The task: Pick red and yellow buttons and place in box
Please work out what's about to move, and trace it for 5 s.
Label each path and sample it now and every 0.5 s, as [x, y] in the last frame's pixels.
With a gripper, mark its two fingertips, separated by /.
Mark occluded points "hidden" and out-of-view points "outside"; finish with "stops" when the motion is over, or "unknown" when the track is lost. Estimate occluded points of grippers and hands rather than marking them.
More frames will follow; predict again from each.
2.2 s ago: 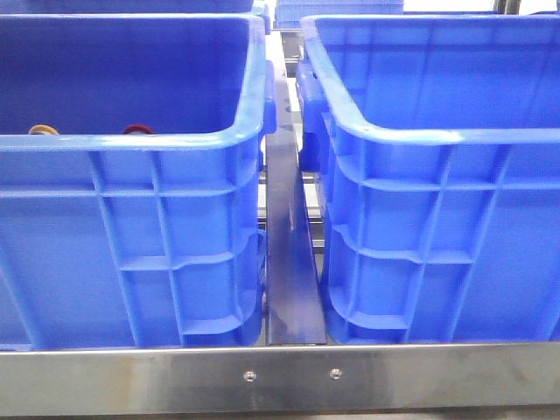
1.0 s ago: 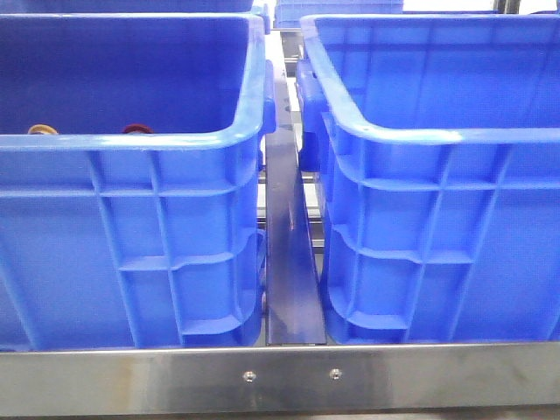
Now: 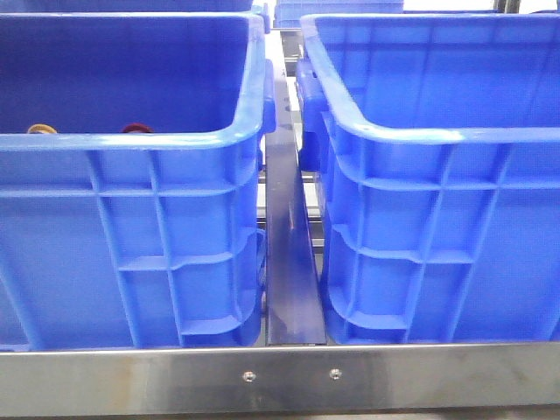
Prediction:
yellow push button: [42, 132] [42, 132] [41, 132] [33, 117] [61, 86] [153, 63] [246, 40] stops
left gripper: outside outside [0, 169]/[27, 168] [0, 154]/[20, 151] [38, 116]/[60, 110] [134, 88]/[160, 78] [230, 60]/[261, 45] stops

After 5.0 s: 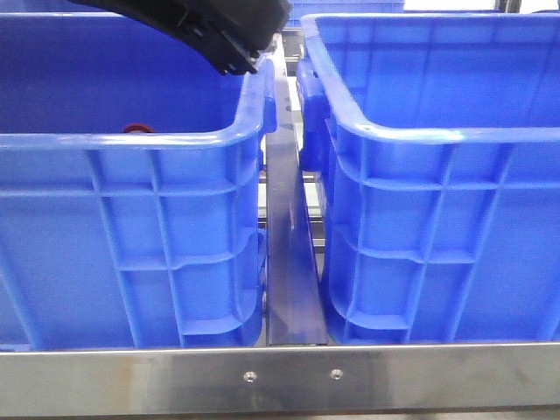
yellow push button: [247, 43] [247, 43] [247, 43] [247, 43] [247, 42] [244, 40] [377, 7] [454, 28] [454, 82] [447, 118] [448, 115]
left gripper: [232, 62]/[263, 49] [232, 62]/[263, 49] [232, 62]/[263, 49] [232, 62]/[263, 49] [232, 62]/[263, 49] [200, 58]/[291, 41] [201, 56]/[291, 41] [201, 56]/[291, 41] [202, 53]/[292, 37] [204, 47]/[294, 31] [204, 47]/[294, 31]
right gripper: outside outside outside [312, 7]/[315, 0] outside outside outside outside [445, 46]/[475, 56] [430, 101]/[465, 108] [430, 90]/[484, 99]

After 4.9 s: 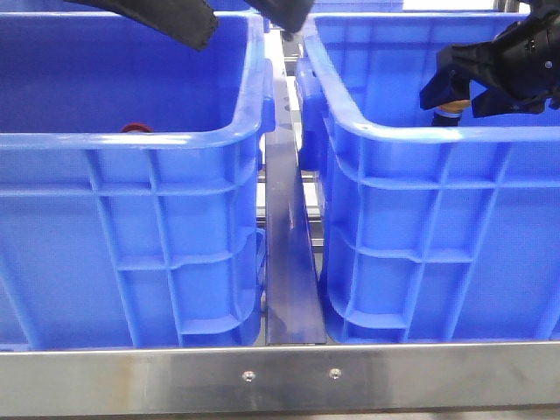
red push button: [137, 131] [137, 131] [137, 131] [137, 131] [137, 131] [137, 131] [137, 131] [147, 134] [143, 77] [174, 19] [236, 22]
left gripper: [204, 47]/[294, 31] [204, 47]/[294, 31] [204, 47]/[294, 31] [102, 39]/[188, 27] [11, 47]/[92, 40] [64, 124]/[143, 125] [79, 168]/[150, 166] [101, 171]/[133, 169] [114, 109]/[145, 101] [159, 36]/[187, 24] [218, 35]/[246, 22]
right gripper: [423, 104]/[475, 113] [458, 31]/[520, 42] outside outside outside outside outside outside outside outside outside

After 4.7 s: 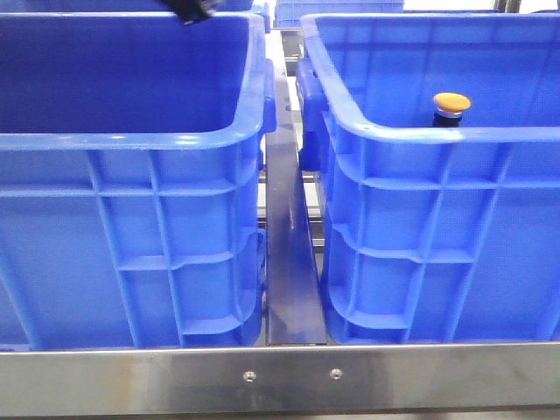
red push button: [196, 4] [263, 34] [277, 40] [277, 40] [277, 40] [277, 40] [277, 35] [374, 38] [487, 49] [531, 63] hidden
left gripper: [184, 14]/[211, 3] [241, 49]/[270, 35] [252, 56]/[282, 42] [252, 56]/[282, 42] [252, 56]/[282, 42] [252, 56]/[282, 42] [248, 58]/[285, 42] [239, 62]/[290, 40] [231, 65]/[296, 39] stops
right gripper: outside outside outside outside [345, 27]/[348, 0] [315, 24]/[319, 0] [304, 12]/[307, 0] [391, 6]/[402, 6] [489, 9]/[511, 20] [515, 28]/[545, 36] [510, 59]/[549, 66]

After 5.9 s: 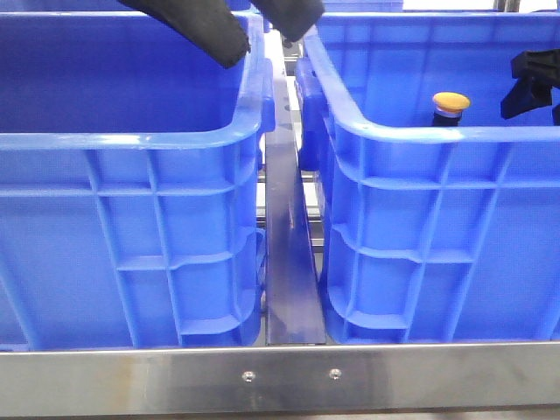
right gripper: [503, 114]/[557, 121] [525, 58]/[558, 65] outside outside outside outside outside outside outside outside outside

